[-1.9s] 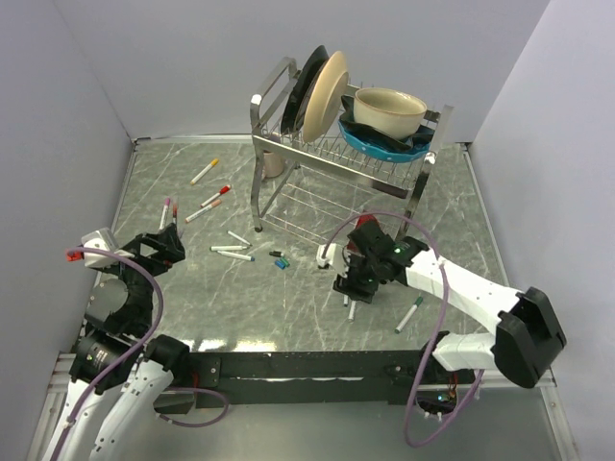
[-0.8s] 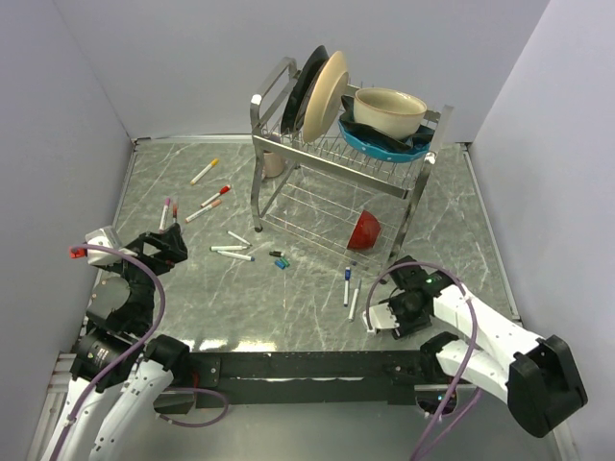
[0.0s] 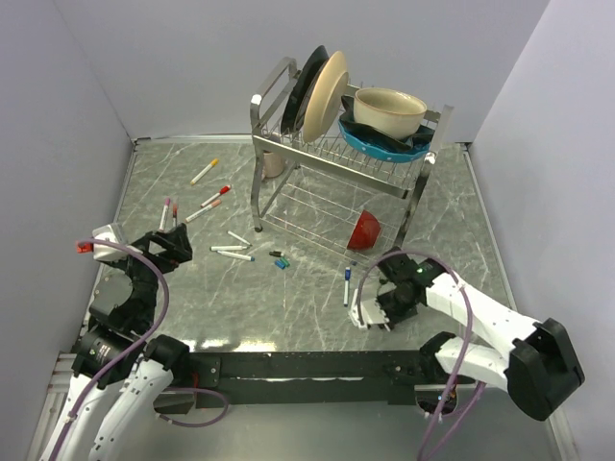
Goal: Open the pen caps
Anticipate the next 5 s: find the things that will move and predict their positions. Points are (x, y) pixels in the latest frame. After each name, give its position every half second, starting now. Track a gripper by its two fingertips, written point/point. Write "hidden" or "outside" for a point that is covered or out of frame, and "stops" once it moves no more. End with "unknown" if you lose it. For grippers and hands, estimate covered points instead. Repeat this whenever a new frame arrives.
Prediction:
white marker with green ink: hidden (329, 304) (306, 305) (303, 307) (300, 307) (300, 307) (302, 311) (302, 311) (302, 311) (298, 308) (285, 298)
green marker cap: hidden (345, 307) (322, 315) (319, 319) (317, 320) (315, 321) (316, 323) (317, 323) (317, 323) (316, 323) hidden
robot's left gripper: (148, 235)/(182, 223) (189, 246)/(212, 240) (236, 287)/(249, 276) (269, 308)/(283, 303) (289, 325)/(305, 325) (297, 316)/(312, 314) (275, 303)/(285, 296) (280, 304)/(292, 295) (291, 299)/(295, 296) (281, 287)/(282, 285) (270, 282)/(271, 280)
robot's right gripper: (393, 317)/(391, 314) (329, 306)/(328, 304) (304, 307)/(304, 305) (301, 309)/(302, 307) (298, 309)/(298, 307) stops

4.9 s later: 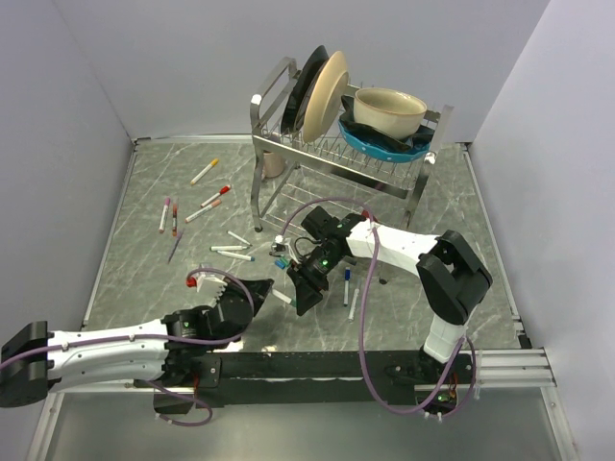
white marker with green ink: (284, 298) (285, 299) (247, 263) (219, 241) (226, 263) (222, 267) (224, 267) (229, 257) stops
robot's left gripper: (269, 281)/(270, 280) (273, 282)/(274, 281) (271, 278)/(272, 276) (208, 230)/(209, 228) (216, 255)/(216, 253) (211, 262)/(212, 260) (210, 265)/(215, 254) (199, 255)/(213, 231) (189, 217)/(216, 204) (191, 233)/(220, 226) (190, 232)/(219, 226)
robot's right gripper: (297, 314)/(299, 308) (298, 313)/(298, 309) (297, 310)/(297, 310) (297, 309)/(298, 308) (299, 287)/(300, 285) (294, 274)/(297, 268) (293, 271)/(298, 263) (295, 276)/(299, 265) (328, 305)/(326, 287) (365, 316)/(357, 301) (364, 315)/(356, 303)

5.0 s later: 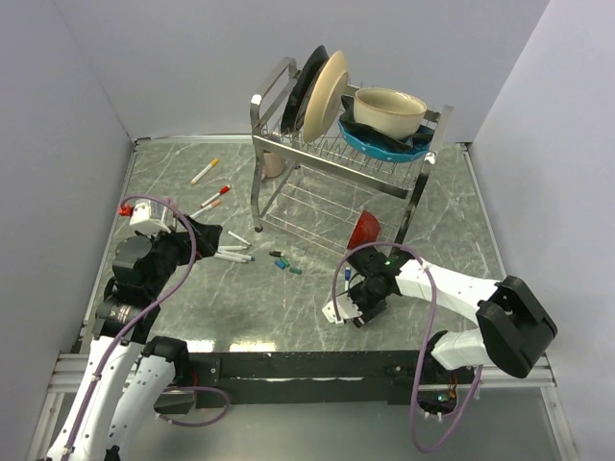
white marker with grey ink: hidden (354, 303) (354, 302) hidden hidden (307, 303) (291, 305) (293, 303) (293, 298) (258, 272) (222, 252)
robot's left gripper: (190, 232)/(219, 226) (190, 232)/(219, 226) (190, 232)/(219, 226) (189, 232)/(218, 226) (199, 231)/(227, 229) (232, 264)/(239, 256) (255, 284)/(265, 269) (277, 288)/(288, 278) (288, 279)/(289, 278) (280, 275)/(281, 274) (214, 243)/(215, 241)
robot's right gripper: (364, 315)/(356, 303) (362, 298)/(354, 286) (365, 296)/(357, 285) (365, 297)/(363, 295) (366, 304)/(366, 304) (319, 309)/(319, 309) (304, 314)/(304, 314) (301, 308)/(301, 308) (300, 310)/(301, 304) (297, 310)/(297, 310) (302, 313)/(302, 312)

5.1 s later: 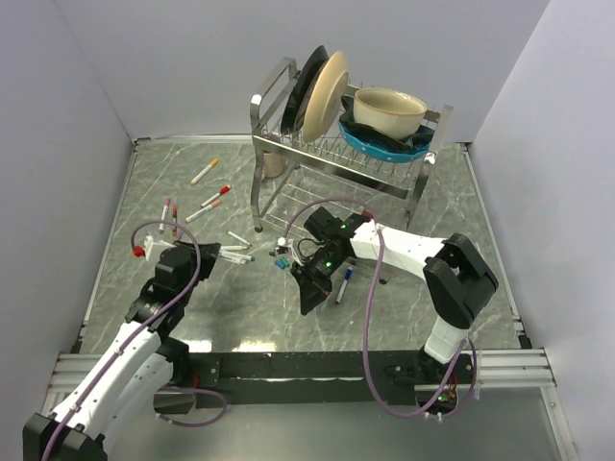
white marker with grey ink: (220, 253) (225, 274) (219, 272) (225, 263) stops
white marker with blue ink: (343, 286) (343, 286) (343, 286) (343, 286) (343, 286) (343, 286) (343, 286) hidden hidden (349, 288) (322, 294)
blue marker cap: (348, 274) (348, 274) (348, 274) (348, 274) (348, 274) (348, 274) (348, 274) hidden hidden (363, 284) (336, 295)
robot's left gripper: (216, 246)/(217, 244) (216, 267)/(217, 264) (210, 264)/(212, 258) (205, 269)/(211, 251) (183, 231)/(202, 211) (166, 236)/(195, 224) (162, 238)/(192, 227) (162, 238)/(192, 227) (163, 238)/(193, 228) (164, 238)/(195, 228) (204, 249)/(224, 241)
robot's right gripper: (302, 312)/(302, 311) (305, 306)/(305, 305) (305, 308)/(305, 306) (305, 308)/(305, 306) (299, 297)/(300, 295) (290, 282)/(293, 272) (305, 285)/(306, 272) (350, 300)/(344, 285) (349, 297)/(342, 283) (344, 293)/(343, 290) (314, 290)/(313, 289)

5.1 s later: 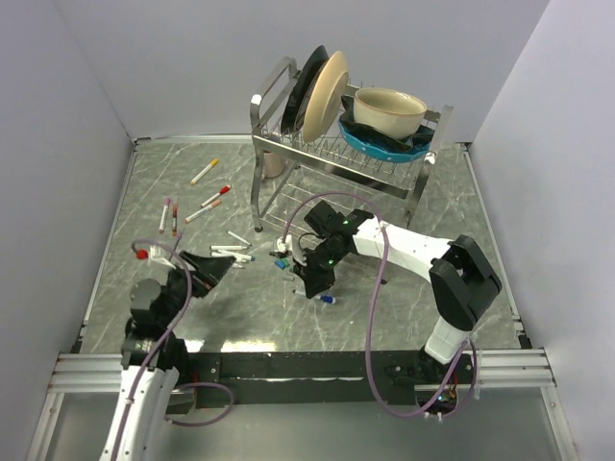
white marker with blue ink: (314, 296) (303, 303) (297, 302) (297, 299) (296, 296) (280, 291) (274, 289) (274, 289) (255, 283) (224, 275) (218, 271)
blue marker cap: (328, 299) (317, 310) (310, 310) (309, 307) (308, 305) (294, 298) (289, 296) (289, 295) (291, 292) (294, 286) (296, 285)
robot's left gripper: (221, 267)/(232, 257) (241, 275)/(245, 262) (269, 289)/(278, 277) (281, 289)/(288, 280) (286, 282)/(286, 282) (264, 281)/(264, 280) (261, 280)/(261, 280) (265, 278)/(265, 278) (215, 250)/(215, 250) (209, 266)/(209, 266) (206, 275)/(206, 272)
robot's right gripper: (307, 296)/(307, 294) (294, 304)/(294, 303) (289, 299)/(290, 298) (289, 294)/(290, 293) (291, 295)/(292, 292) (290, 296)/(291, 293) (290, 302)/(293, 295) (292, 302)/(293, 299) (290, 301)/(290, 301) (298, 289)/(298, 288) (297, 294)/(300, 288)

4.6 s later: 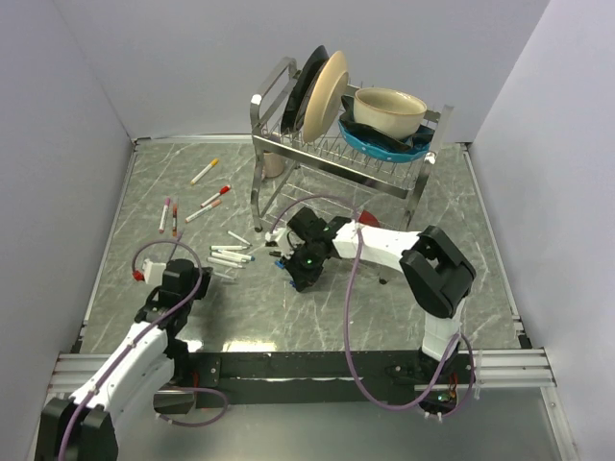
thin purple pen: (176, 247) (176, 247) (176, 247) (176, 247) (176, 247) (177, 247) (178, 248) (185, 249) (199, 253) (240, 275) (283, 313)
robot's left gripper: (208, 270)/(208, 269) (204, 276)/(206, 271) (196, 273)/(204, 253) (167, 249)/(184, 223) (159, 236)/(178, 223) (164, 245)/(179, 238) (171, 250)/(179, 246) (180, 250)/(183, 249) (192, 248)/(194, 247) (242, 272)/(244, 271) (281, 323)/(282, 323)
robot's right gripper: (299, 289)/(299, 288) (297, 293)/(300, 286) (297, 283)/(302, 272) (295, 281)/(299, 267) (292, 291)/(294, 278) (291, 294)/(292, 280) (292, 294)/(293, 281) (292, 294)/(293, 281) (292, 294)/(292, 282) (311, 318)/(304, 297) (322, 325)/(310, 304)

